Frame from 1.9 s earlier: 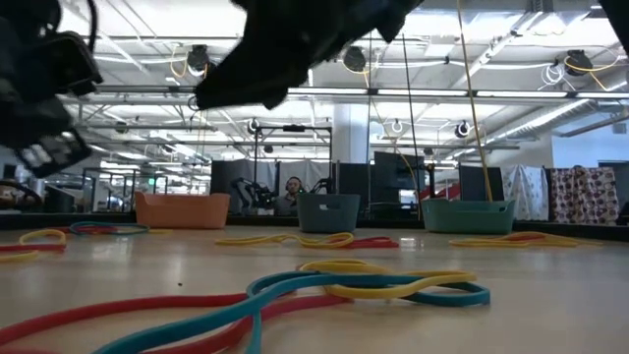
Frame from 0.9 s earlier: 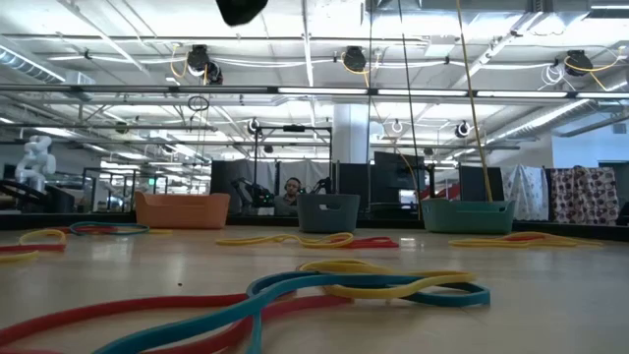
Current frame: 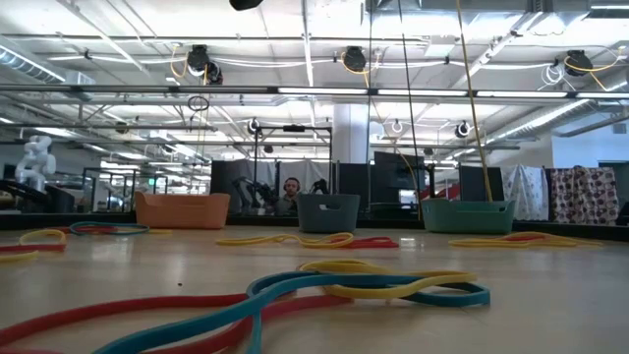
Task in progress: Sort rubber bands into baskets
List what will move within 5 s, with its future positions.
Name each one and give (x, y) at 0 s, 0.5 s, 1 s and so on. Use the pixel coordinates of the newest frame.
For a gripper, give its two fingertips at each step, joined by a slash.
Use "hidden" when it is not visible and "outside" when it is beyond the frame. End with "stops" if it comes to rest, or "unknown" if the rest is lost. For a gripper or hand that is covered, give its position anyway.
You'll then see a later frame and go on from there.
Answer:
teal rubber band: hidden hidden hidden hidden (22, 75) (88, 82) (207, 108) (267, 165) (311, 175) (332, 179) (320, 177)
robot's left gripper: outside outside outside outside outside outside (172, 92)/(158, 87) (150, 168)/(142, 178) (142, 178)/(134, 188) (153, 179)/(147, 189) (145, 174)/(138, 180)
robot's right gripper: outside outside outside outside outside/(51, 7) (117, 39)/(118, 40) (196, 54)/(196, 54) (284, 140)/(284, 140) (327, 160)/(327, 160) (337, 153)/(337, 153) (332, 155)/(332, 155)

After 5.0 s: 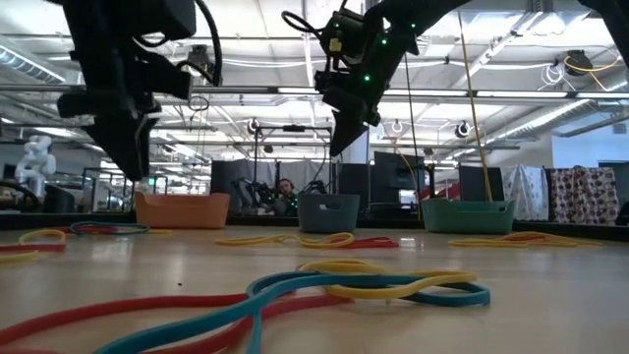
teal rubber band: (320, 177) (333, 193) (333, 190) hidden hidden hidden hidden hidden hidden hidden hidden
teal rubber band: (109, 228) (109, 228) (109, 228) (109, 228) (109, 228) (109, 228) (109, 228) (110, 227) (111, 225) (166, 186) (214, 149)
red rubber band: (88, 230) (88, 230) (88, 230) (88, 230) (88, 230) (88, 230) (88, 230) (88, 230) (88, 230) (114, 227) (146, 231)
yellow rubber band: (138, 231) (138, 231) (138, 231) (138, 231) (138, 231) (138, 231) (138, 231) (138, 231) (138, 231) (120, 231) (106, 232)
robot's left gripper: (145, 174)/(138, 180) (146, 165)/(138, 171) (133, 168)/(125, 172) (121, 171)/(111, 174) (122, 198)/(116, 203) (143, 202)/(144, 205) (137, 219)/(138, 223) (129, 228)/(130, 234) (150, 215)/(150, 216) (213, 136)/(213, 136) (235, 113)/(236, 113)
robot's right gripper: (332, 155)/(332, 155) (332, 185)/(332, 185) (325, 179)/(328, 177) (333, 181)/(338, 176) (336, 98)/(334, 109) (341, 45)/(325, 60) (340, 0)/(321, 17) (340, 2)/(321, 19) (340, 3)/(321, 19) (339, 6)/(320, 21) (340, 10)/(322, 25)

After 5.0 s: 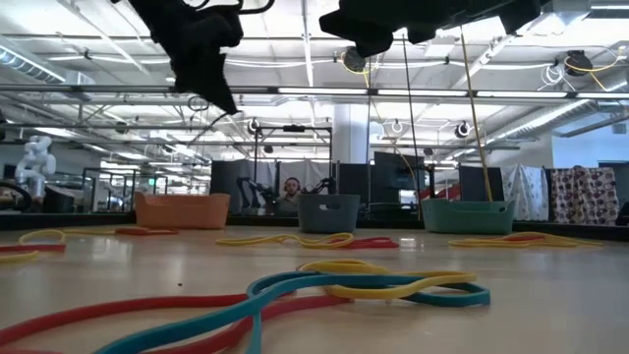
teal rubber band: (214, 149) (280, 160) (333, 154) (338, 164) (331, 179) hidden hidden hidden hidden hidden hidden
teal rubber band: (293, 309) (293, 309) (293, 309) (293, 309) (293, 309) (293, 309) (293, 309) (293, 309) (293, 309) (293, 309) (279, 310)
robot's left gripper: (235, 113)/(236, 113) (301, 123)/(301, 123) (333, 113)/(333, 113) (321, 155)/(321, 155) (322, 166)/(325, 166) (305, 135)/(309, 132) (235, 109)/(230, 103) (214, 76)/(184, 56) (337, 229)/(330, 230) (311, 237)/(307, 242) (299, 274)/(293, 288)
robot's right gripper: (340, 10)/(322, 25) (350, 112)/(347, 114) (389, 153)/(387, 153) (397, 146)/(393, 148) (395, 144)/(390, 146) (398, 146)/(393, 148) (401, 127)/(397, 140) (432, 20)/(407, 56) (431, 27)/(406, 61) (483, 11)/(445, 55) (483, 10)/(446, 53)

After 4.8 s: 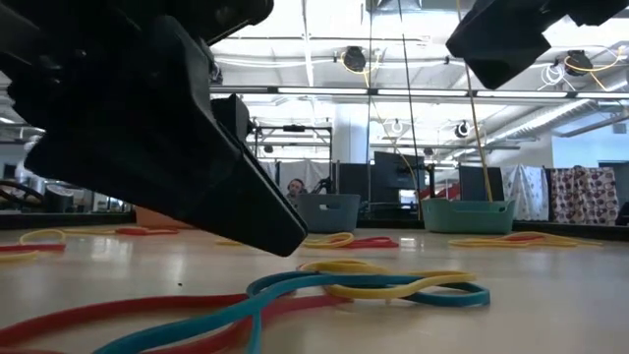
teal rubber band: (293, 309) (258, 311) (266, 288) (252, 172) (279, 74) (295, 137) (308, 171) (316, 184) hidden hidden hidden
yellow rubber band: (386, 279) (386, 279) (378, 260) (382, 276) (386, 287) stops
robot's left gripper: (300, 241)/(292, 247) (302, 273)/(296, 286) (299, 276)/(298, 277) (278, 81)/(278, 81) (282, 16)/(282, 16) (299, 103)/(299, 103) (313, 140)/(313, 140) (315, 156)/(316, 156) (295, 145)/(299, 143) (269, 167)/(261, 162) (291, 193)/(288, 195)
robot's right gripper: (493, 5)/(453, 51) (484, 7)/(446, 51) (484, 7)/(446, 51) (485, 8)/(446, 51) (484, 9)/(445, 51) (460, 24)/(428, 59) (467, 57)/(433, 80) (465, 53)/(431, 78) (465, 53)/(431, 78) (455, 53)/(428, 80) (447, 53)/(422, 79)

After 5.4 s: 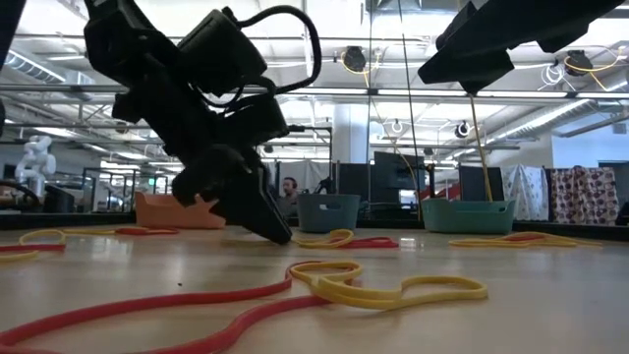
yellow rubber band: (287, 240) (287, 236) (269, 202) (221, 152) (190, 170) (183, 188) (186, 193) (175, 199) (169, 202) (169, 202) (174, 200)
robot's left gripper: (288, 241)/(286, 245) (288, 247)/(288, 248) (270, 180)/(270, 180) (221, 107)/(221, 107) (196, 137)/(196, 137) (198, 174)/(198, 174) (215, 172)/(215, 172) (215, 167)/(215, 167) (210, 153)/(210, 153) (204, 176)/(204, 176) (193, 184)/(193, 184)
robot's right gripper: (449, 53)/(423, 78) (449, 54)/(423, 79) (449, 54)/(423, 79) (448, 53)/(423, 78) (426, 66)/(407, 87) stops

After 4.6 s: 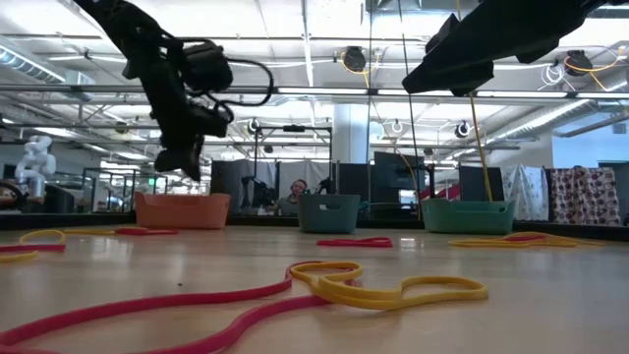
yellow rubber band: (30, 246) (30, 246) (30, 246) (30, 246) (30, 246) (30, 246) (30, 246) (39, 239) (57, 187) (103, 176) (148, 166)
red rubber band: (31, 248) (31, 248) (31, 248) (31, 248) (31, 248) (31, 248) (31, 248) (39, 243) (47, 227) (46, 234) (44, 241)
robot's left gripper: (197, 179)/(197, 179) (195, 184)/(195, 184) (193, 179)/(193, 187) (161, 179)/(156, 172) (91, 184)/(63, 173) (99, 217)/(64, 215) (81, 242)/(43, 245) (80, 224)/(78, 224) (109, 131)/(109, 131) (127, 80)/(126, 80) (180, 93)/(180, 93)

